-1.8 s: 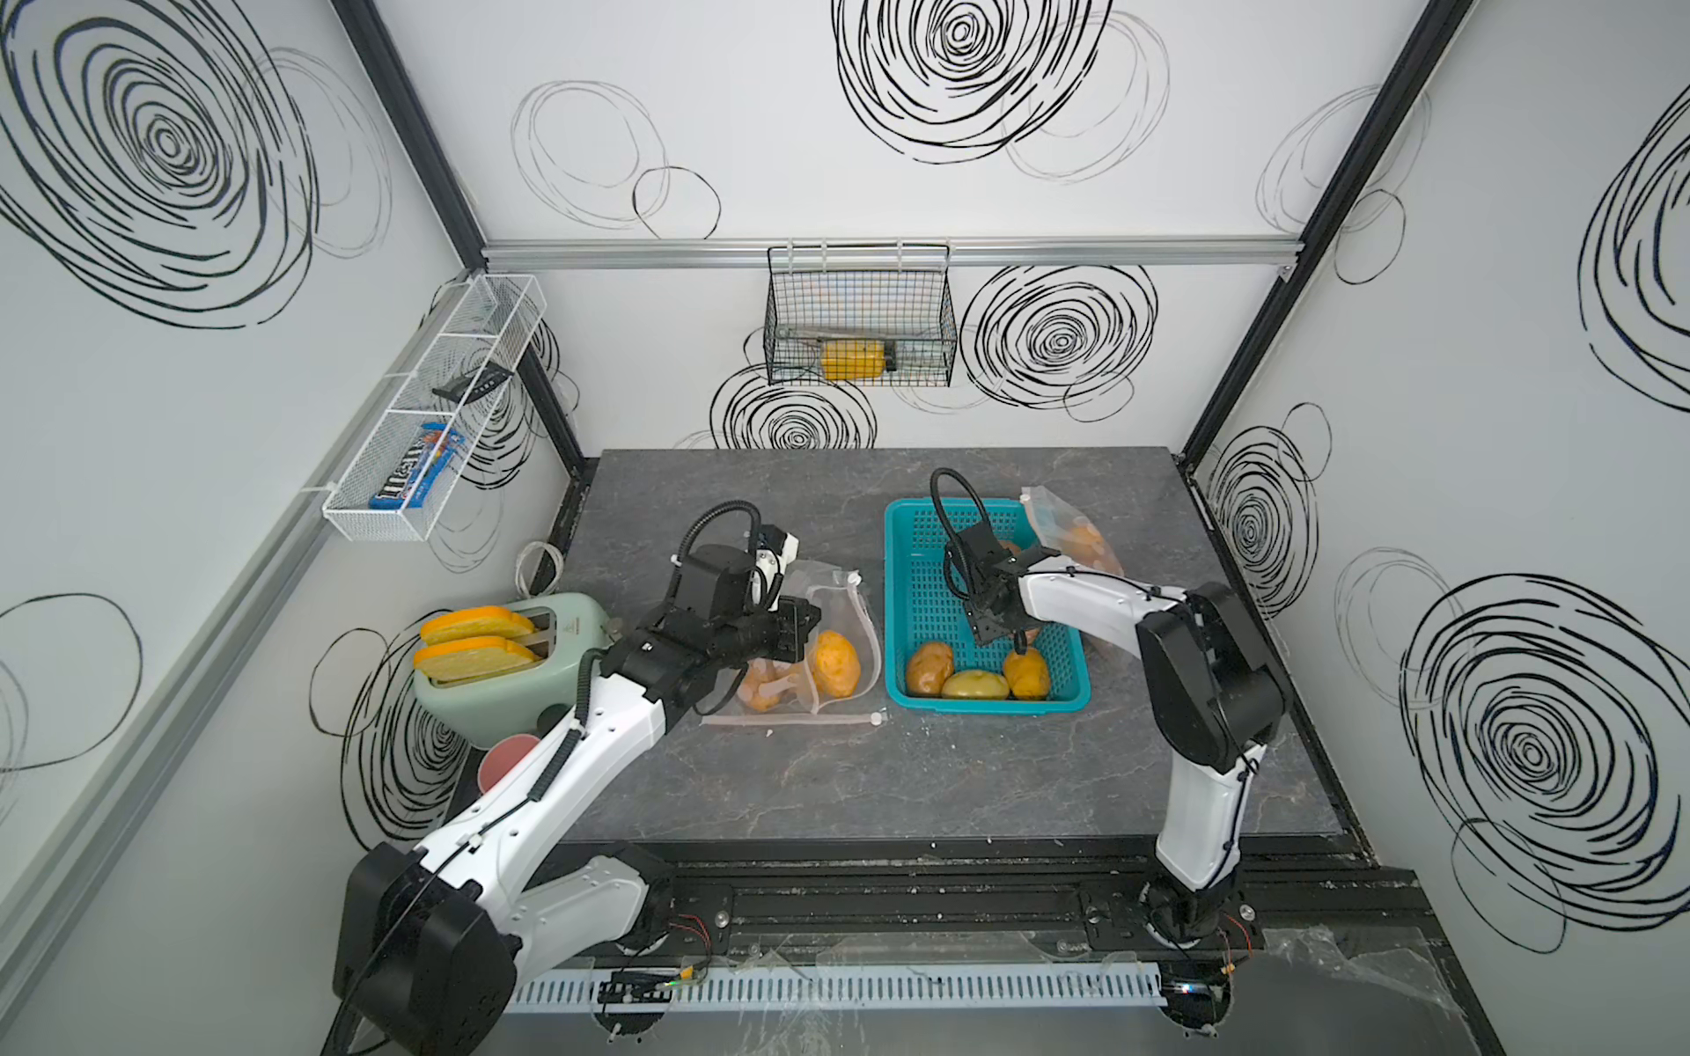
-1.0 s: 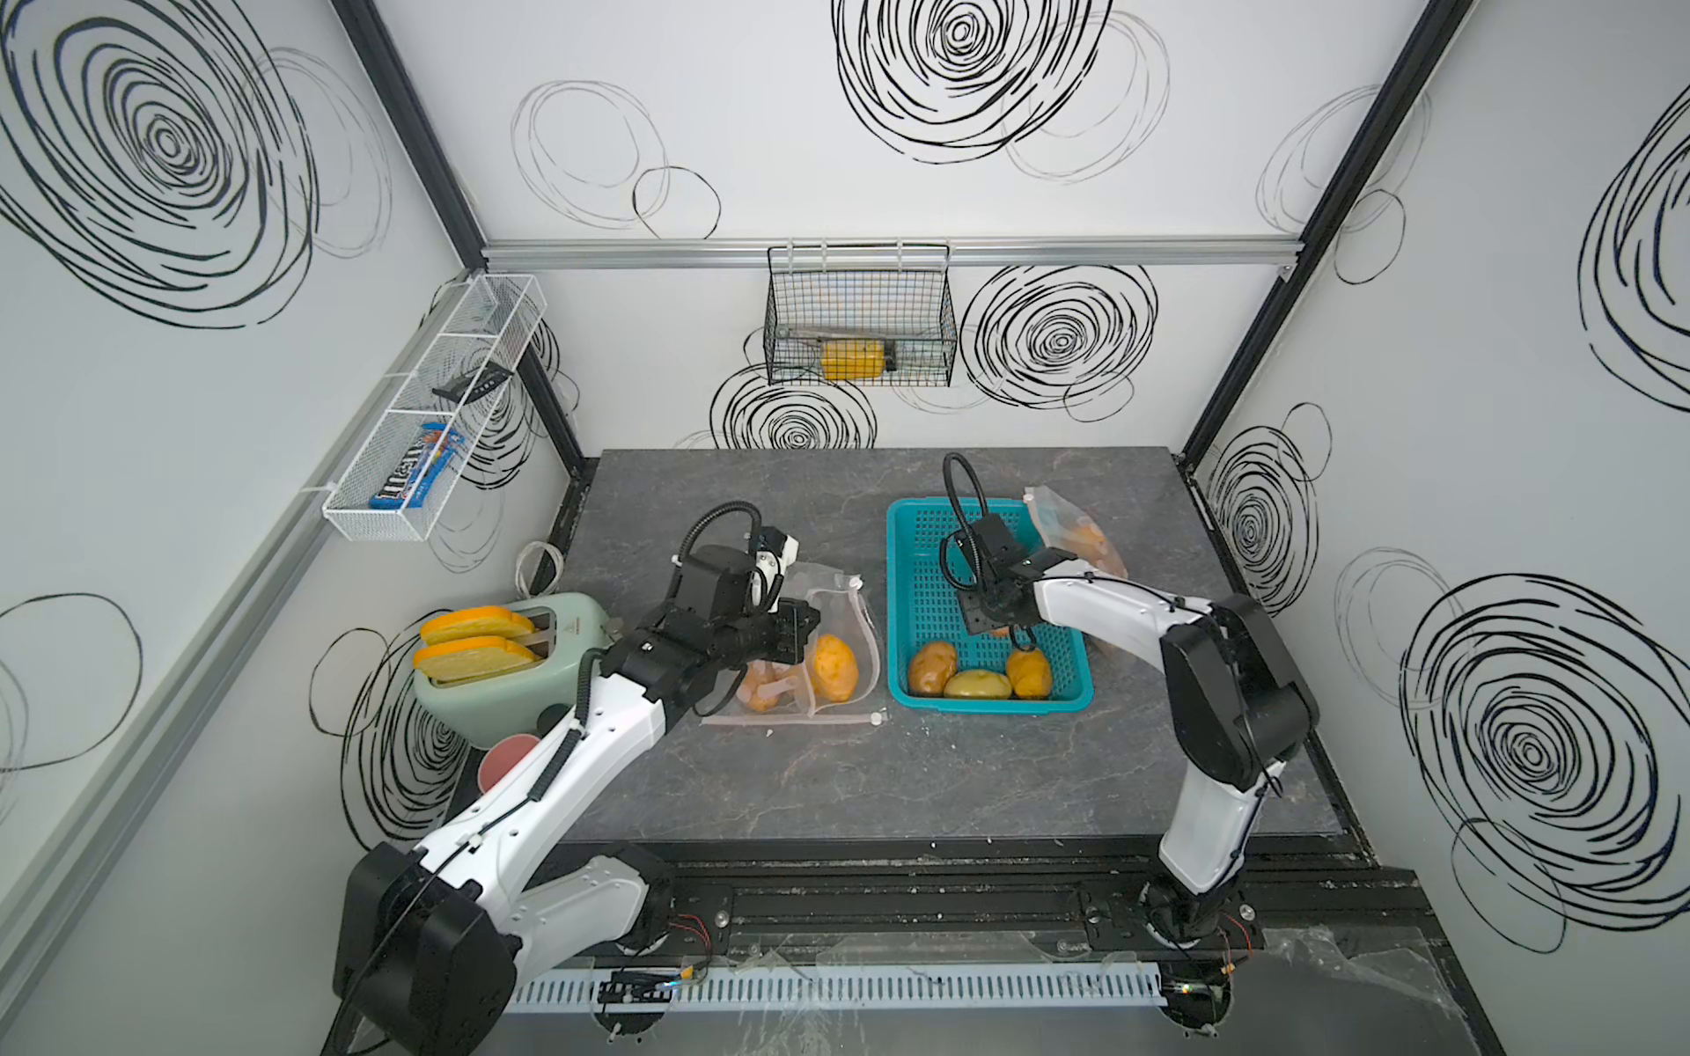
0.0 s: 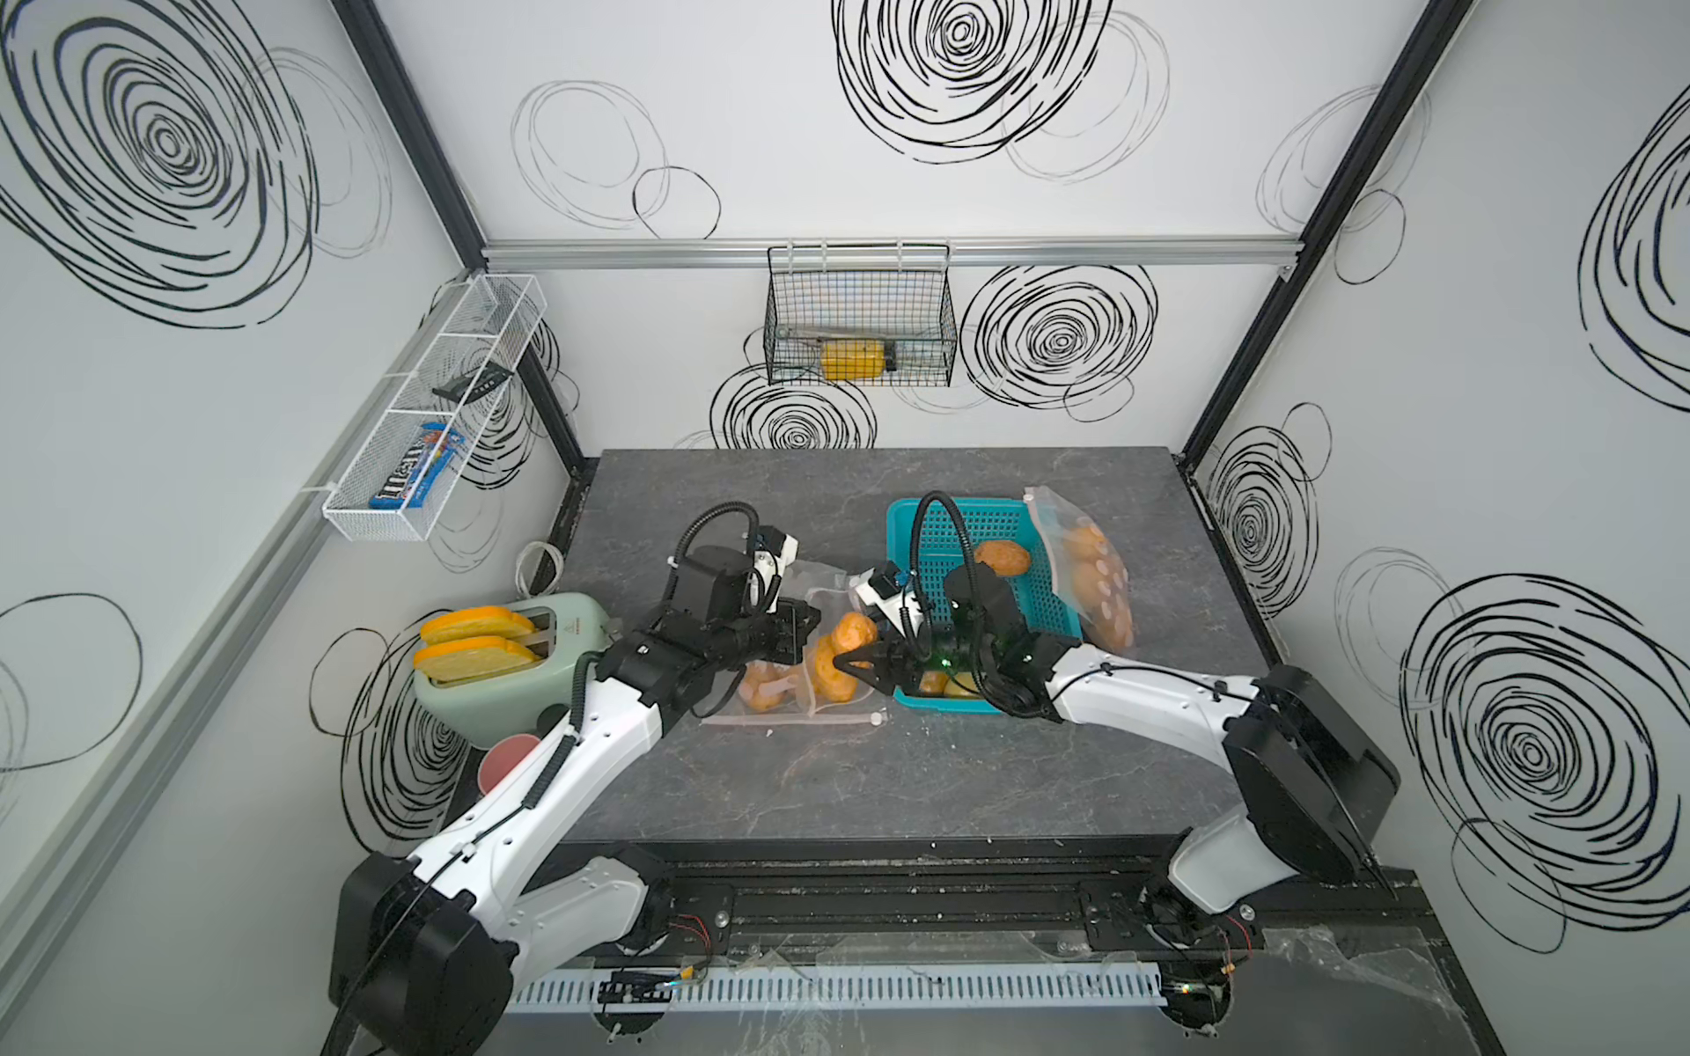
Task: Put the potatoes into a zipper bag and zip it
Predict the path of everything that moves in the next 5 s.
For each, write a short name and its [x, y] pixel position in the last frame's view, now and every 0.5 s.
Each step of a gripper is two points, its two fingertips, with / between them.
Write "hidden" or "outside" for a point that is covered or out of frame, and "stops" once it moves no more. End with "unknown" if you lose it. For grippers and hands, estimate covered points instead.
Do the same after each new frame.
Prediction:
orange-brown potato: [853, 636] [844, 610] [838, 602] [845, 610] [874, 649] [869, 649] [862, 645] [857, 643] [851, 637] [844, 616] [820, 629]
right gripper: [835, 660]/[863, 626] [825, 632]/[850, 609] [817, 620]/[839, 601] [821, 620]/[837, 599] [848, 628]/[824, 599] [869, 623]/[848, 597] [867, 635]/[851, 610] [858, 655]/[849, 635] [849, 665]/[847, 649] [844, 638]/[841, 622] [835, 630]/[833, 612]

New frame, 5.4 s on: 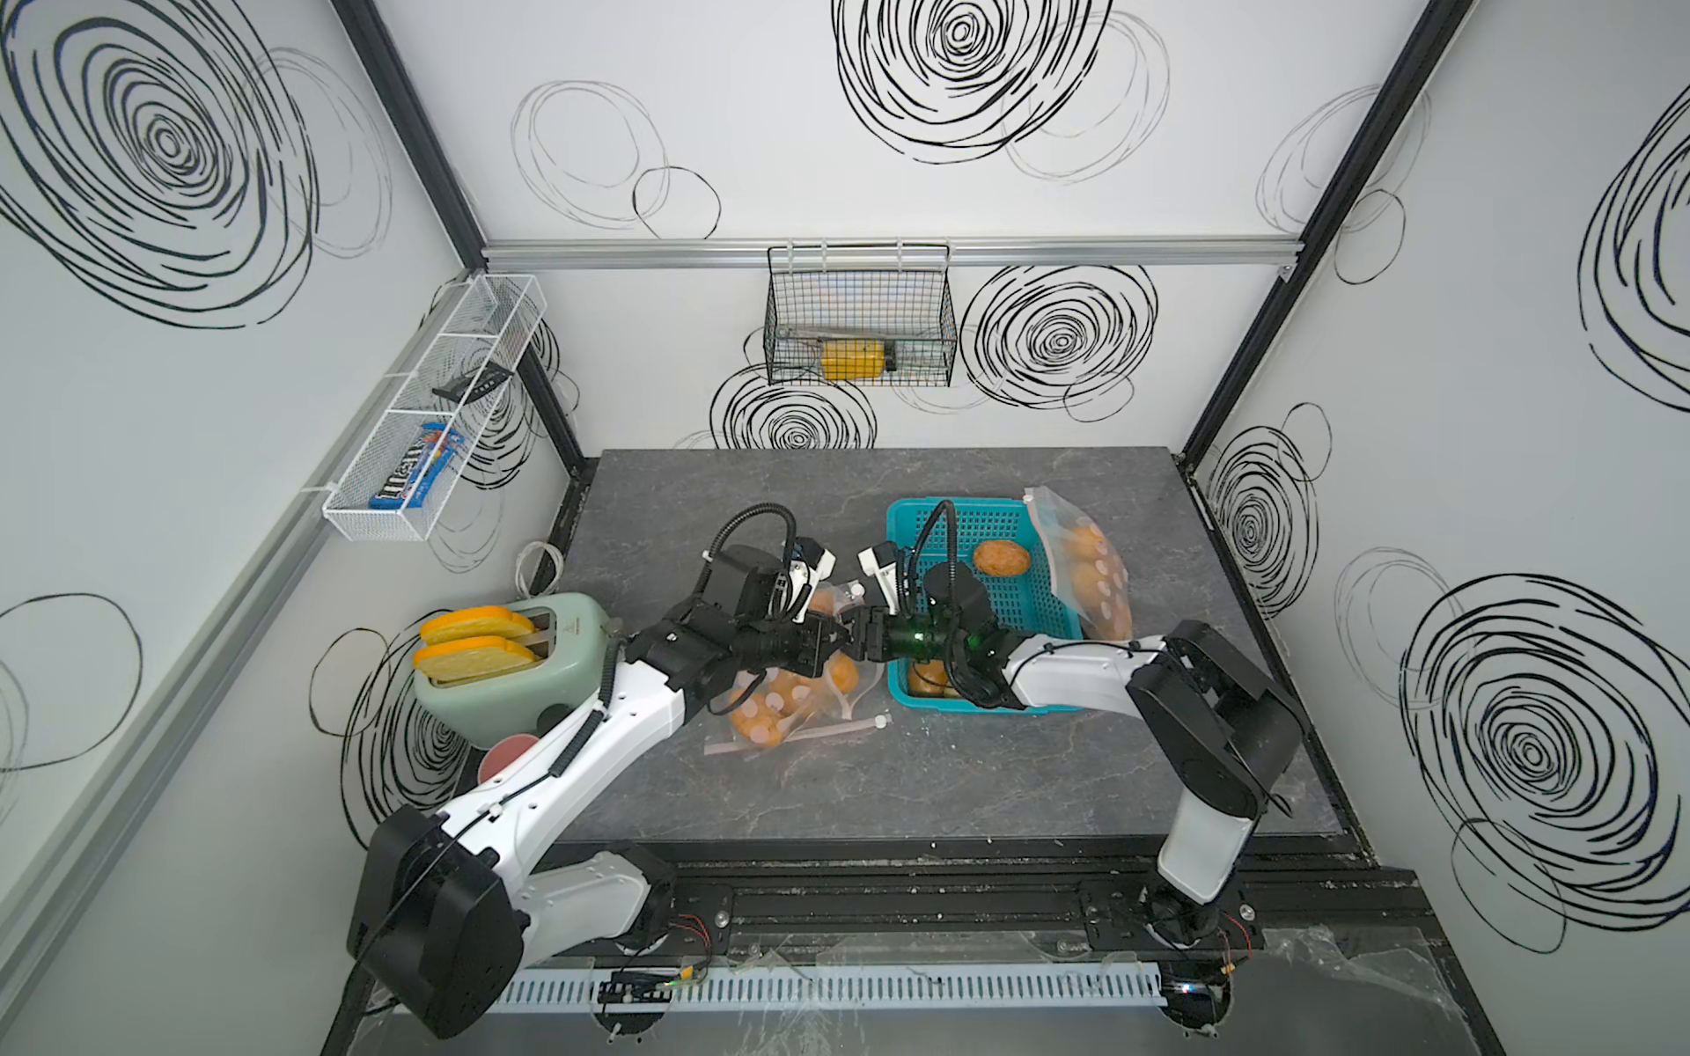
clear zipper bag with potatoes: [803, 671] [816, 678] [813, 678] [800, 665] [801, 665] [808, 659] [821, 642] [828, 627] [823, 621] [821, 631] [821, 668]
orange-brown potato: [798, 689] [821, 702] [819, 702] [792, 681] [799, 653] [808, 655] [834, 656] [838, 643] [813, 625] [811, 648] [798, 681]
yellow potato: [837, 671] [853, 671] [850, 671] [819, 673] [812, 691] [807, 692] [816, 669] [827, 650] [836, 643] [838, 646] [832, 694]
left gripper: [845, 628]/[845, 636] [848, 626]/[848, 634] [842, 628]/[842, 636] [787, 618]/[787, 626] [786, 628]/[786, 636] [795, 634]/[795, 642] [795, 620]/[795, 628] [796, 609]/[796, 617] [800, 605]/[800, 613] [798, 603]/[798, 612] [790, 583]/[790, 594]
right gripper: [837, 639]/[835, 618] [842, 642]/[840, 618] [879, 634]/[855, 605] [858, 676]/[835, 649] [845, 691]/[832, 673] [835, 671]/[824, 656] [836, 649]/[826, 634] [852, 689]/[836, 669] [871, 738]/[852, 713] [855, 686]/[844, 669] [824, 673]/[813, 660]

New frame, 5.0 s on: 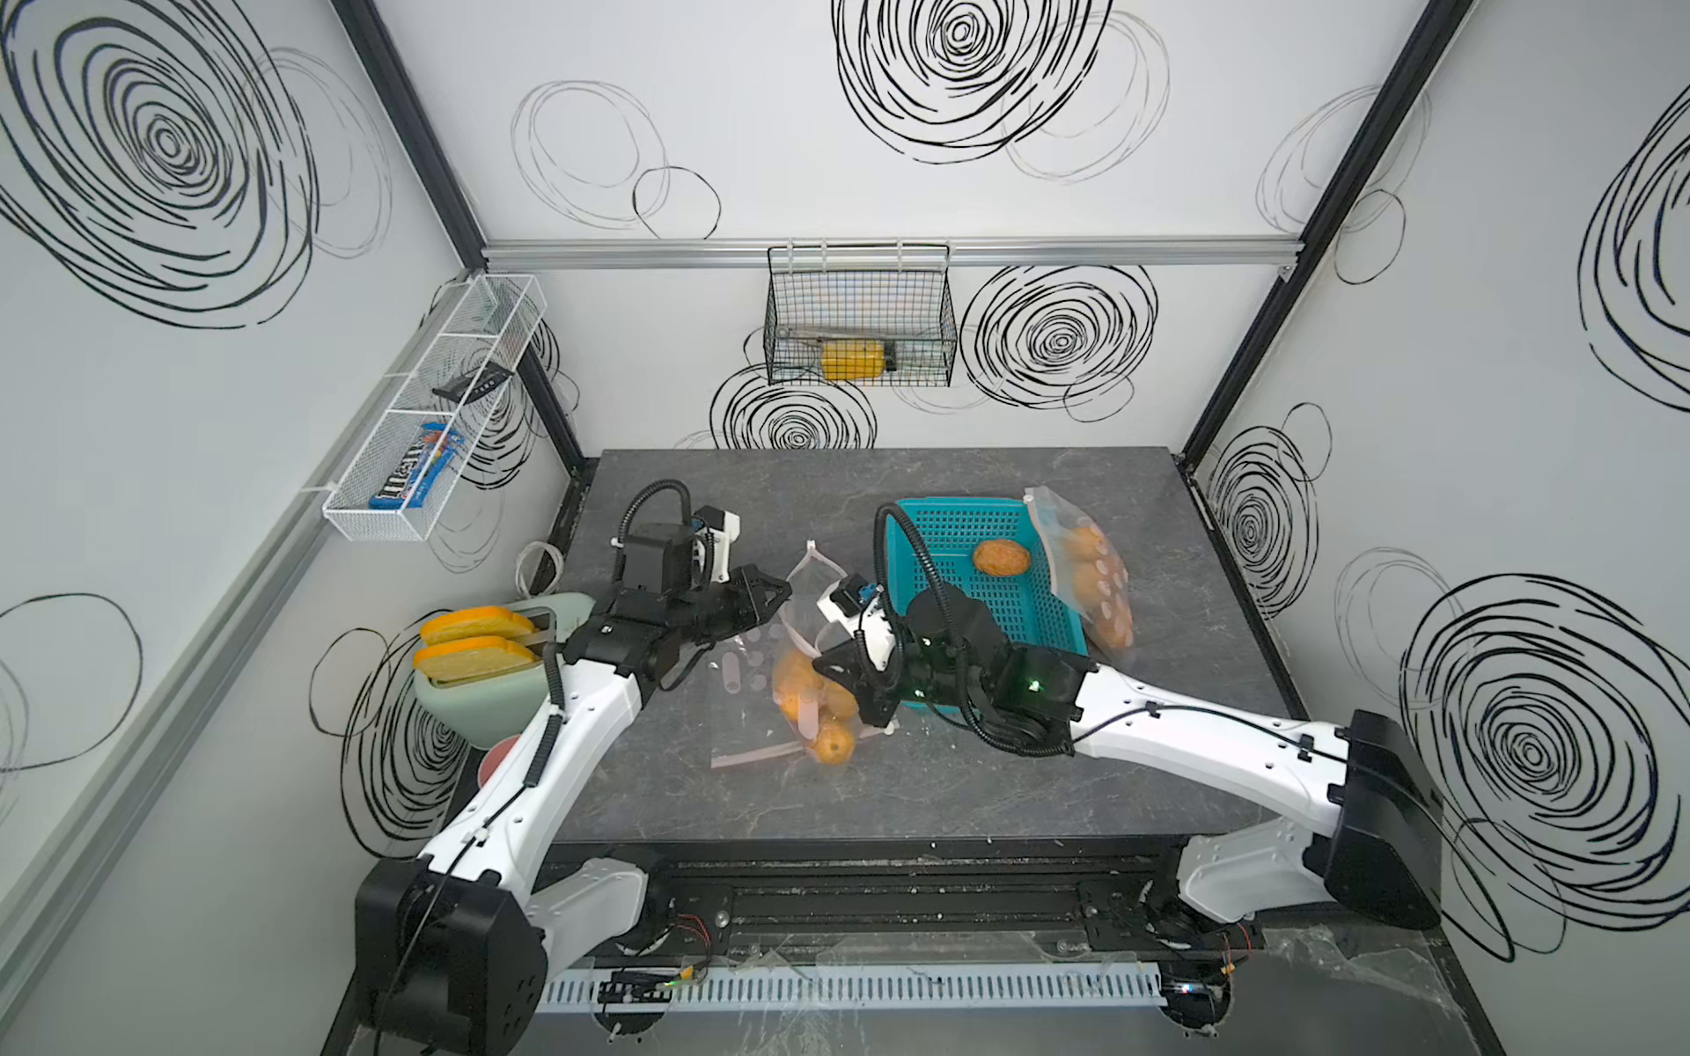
clear zipper bag with potatoes: [821, 668] [816, 665] [825, 696] [848, 709] [876, 731] [891, 740] [904, 744] [916, 747] stops
orange-brown potato: [798, 681] [795, 678] [806, 722] [838, 736] [879, 760] [894, 767] [907, 771] [919, 774] [928, 774] stops
yellow potato: [832, 694] [827, 681] [835, 705] [862, 708] [884, 720] [896, 727] [910, 731] [920, 734] stops
empty dotted zipper bag: [795, 684] [790, 684] [783, 712] [792, 720] stops
left gripper: [790, 583]/[790, 594] [798, 589]/[798, 602] [762, 578]/[760, 602] [776, 618]/[774, 631] [801, 685]/[798, 694] [816, 726]/[813, 734] [828, 743]/[825, 751] [835, 746]/[832, 754] stops
right gripper: [824, 673]/[813, 660] [827, 715]/[816, 705] [857, 698]/[851, 687] [899, 713]/[896, 703] [944, 733]/[942, 722] [969, 740]/[967, 730] [990, 743]/[988, 733] [1005, 741]/[1002, 731] [1008, 731]/[1005, 721] [1011, 722]/[1008, 712] [1013, 719]/[1011, 708]

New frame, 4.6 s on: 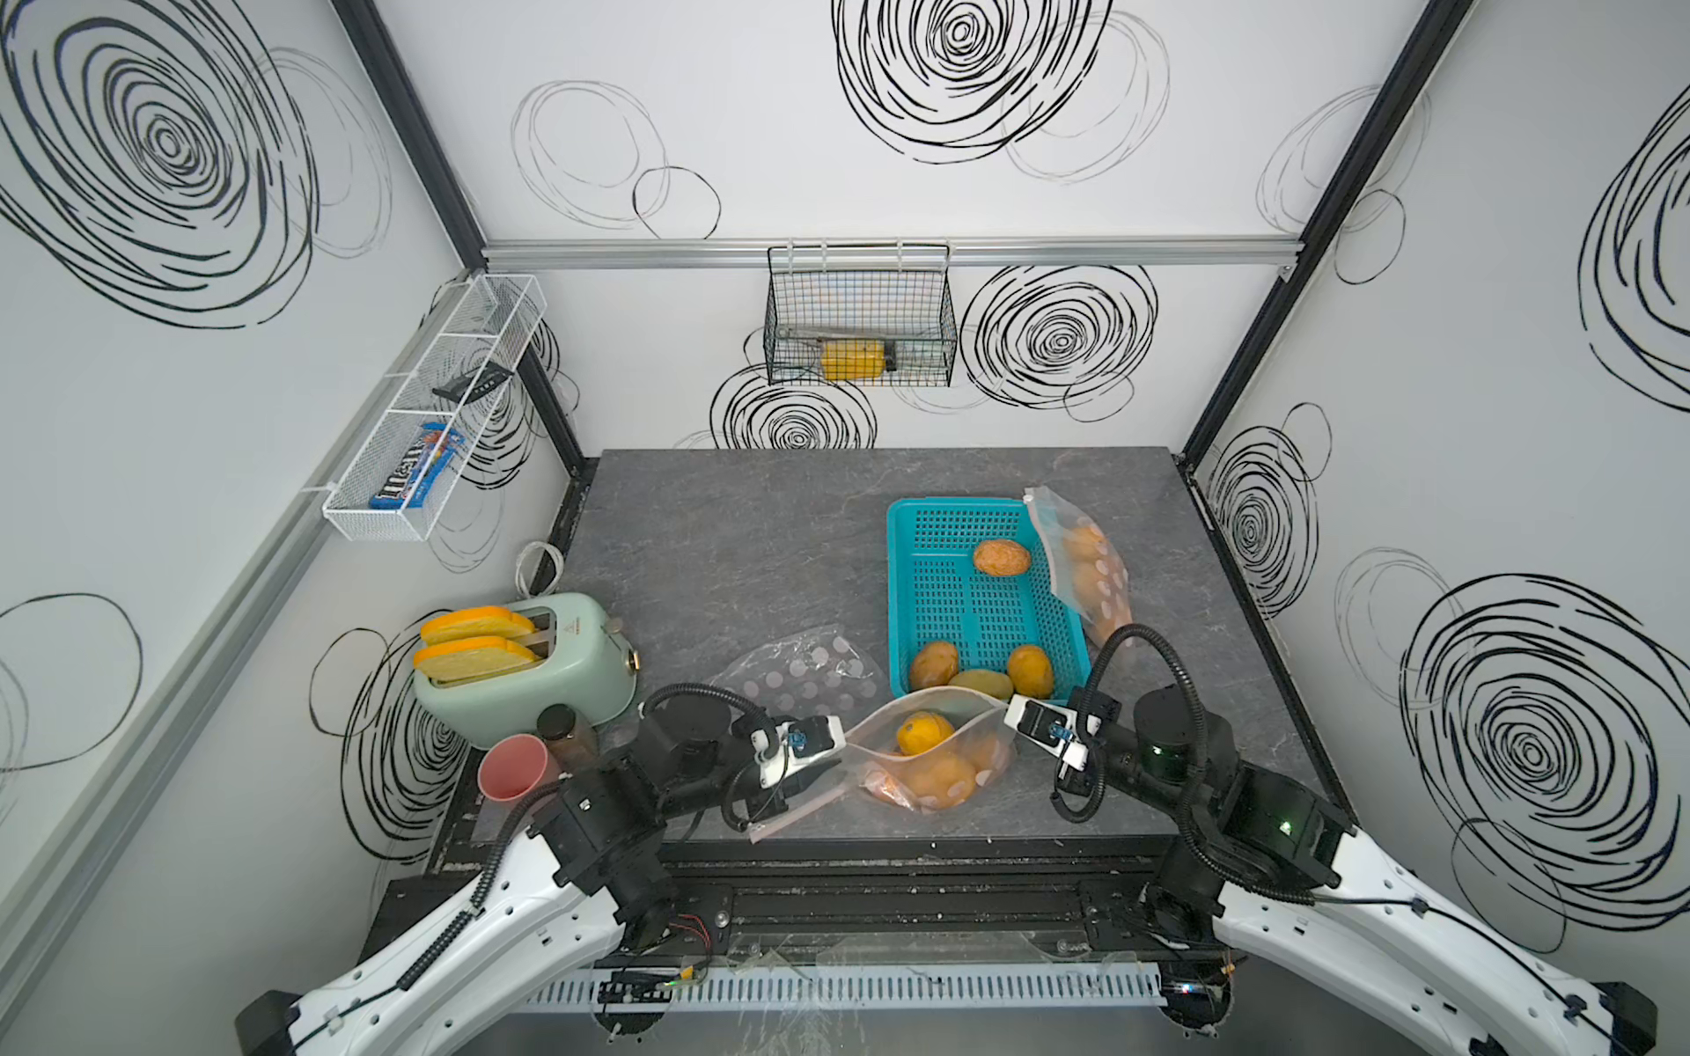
clear zipper bag with potatoes: [927, 747] [929, 747] [931, 747] [917, 746] [878, 743] [850, 749] [837, 767] stops
orange-brown potato: [935, 774] [940, 774] [942, 774] [922, 773] [871, 772] [840, 777] [840, 792] stops
yellow potato: [924, 737] [927, 737] [928, 737] [910, 736] [861, 733] [832, 737] [834, 750] stops
left gripper: [842, 750]/[840, 758] [842, 742]/[840, 750] [842, 740]/[840, 748] [834, 738]/[832, 747] [815, 736]/[812, 745] [802, 734]/[799, 744] stops
right gripper: [1011, 721]/[1009, 710] [1014, 718]/[1011, 708] [1016, 718]/[1013, 708] [996, 721]/[996, 703] [945, 729]/[951, 691] [894, 732]/[904, 683] [847, 727]/[855, 681] [827, 728]/[828, 700] [818, 722]/[820, 708] stops

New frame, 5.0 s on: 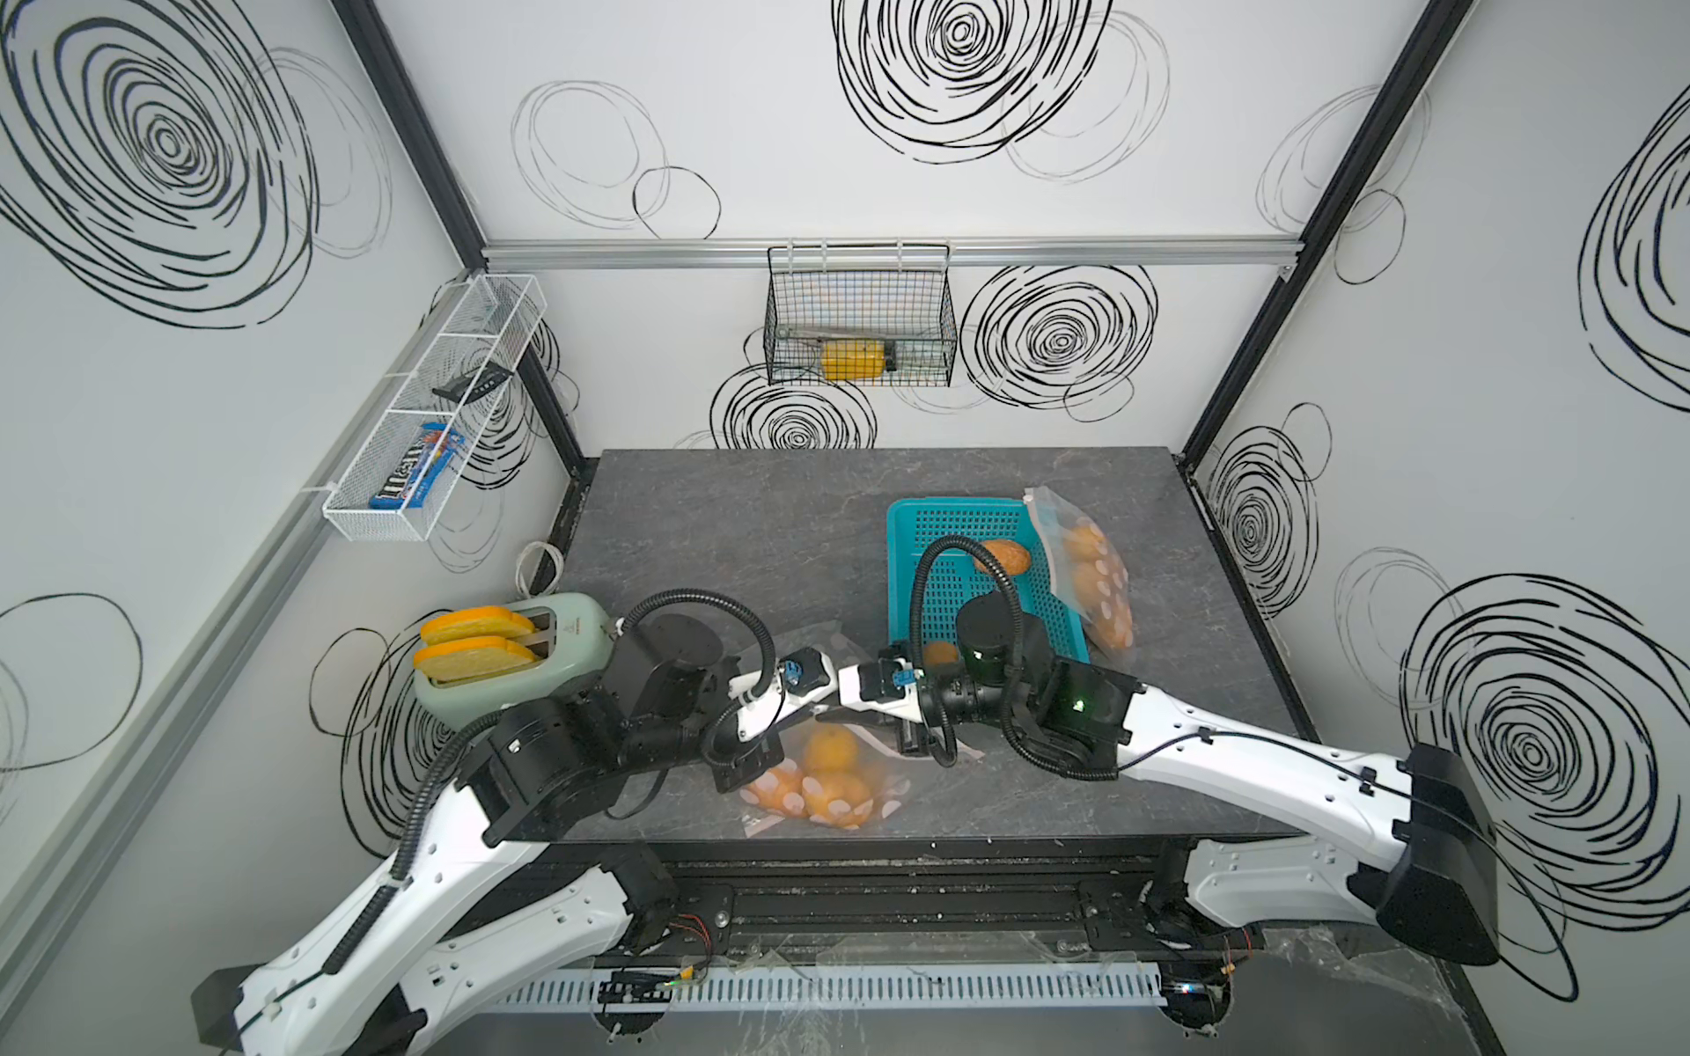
left gripper: [795, 737]/[792, 747] [774, 723]/[762, 751] [808, 744]/[766, 778] [837, 752]/[791, 781] [829, 746]/[800, 767] [808, 739]/[800, 752] [792, 737]/[787, 750] [779, 734]/[774, 744] [775, 721]/[770, 731] stops
right gripper: [816, 718]/[816, 708] [827, 726]/[827, 717] [834, 732]/[834, 724] [835, 736]/[835, 728] [835, 736]/[835, 728] [835, 734]/[835, 726] [850, 731]/[850, 723] [882, 731]/[882, 723] [929, 728]/[929, 720] [961, 723]/[961, 714] [972, 716]/[972, 706]

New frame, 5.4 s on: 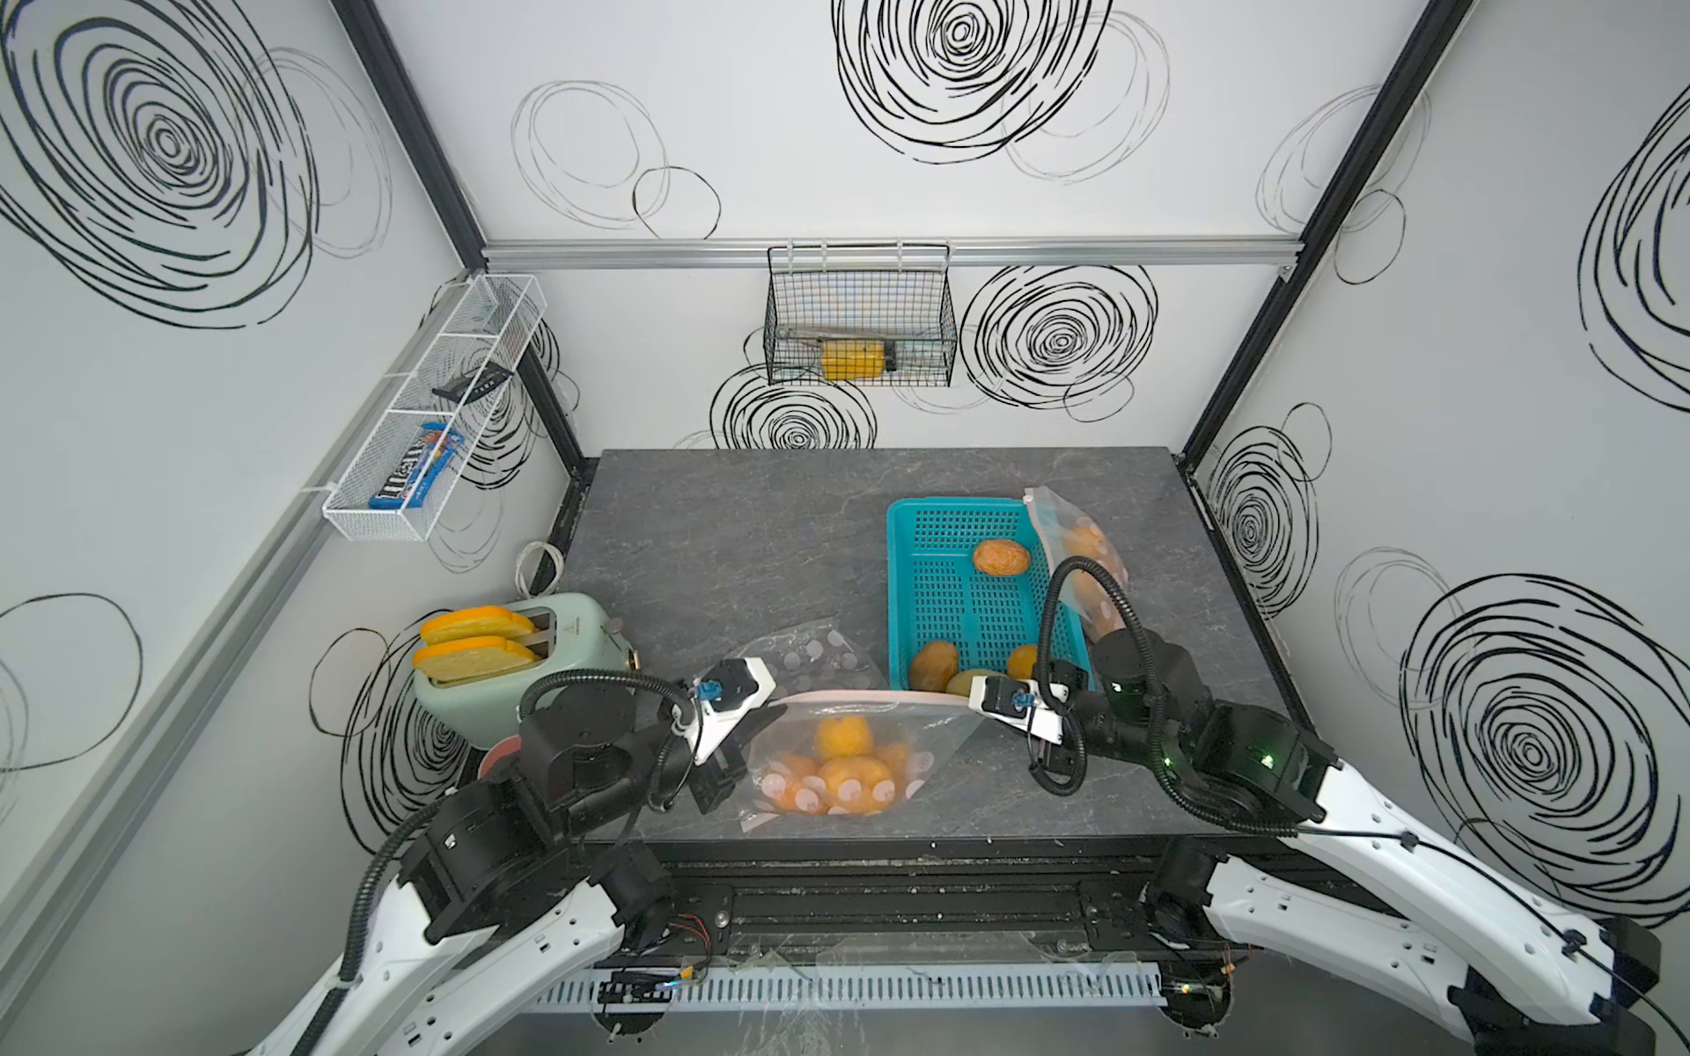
clear zipper bag with potatoes: [850, 755] [809, 712] [807, 697] [829, 703] [842, 717] [853, 729] [864, 649] [996, 504] [1134, 505] [1130, 561] [1091, 565]
orange-brown potato: [855, 784] [790, 737] [797, 711] [843, 709] [844, 740] [845, 766] [875, 673] [997, 522] [1141, 525] hidden hidden
yellow potato: [845, 737] [785, 688] [787, 670] [825, 679] [845, 708] [861, 731] [851, 648] [978, 498] [1124, 502] hidden hidden
left gripper: [782, 705]/[776, 715] [767, 658]/[761, 668] [787, 642]/[781, 653] [825, 653]/[818, 668] [847, 683]/[827, 719] [866, 708]/[835, 760] [813, 704]/[829, 734] [794, 704]/[831, 715] [801, 700]/[841, 718] [808, 698]/[848, 726] [811, 700]/[850, 729]
right gripper: [972, 713]/[972, 702] [960, 660]/[983, 631] [907, 642]/[924, 614] [844, 650]/[842, 634] [853, 664]/[851, 650] [863, 676]/[861, 663] [871, 587]/[870, 578] [1021, 474]/[1021, 466] [1142, 467]/[1148, 465] [1113, 521]/[1128, 527] [1069, 546]/[1088, 554]

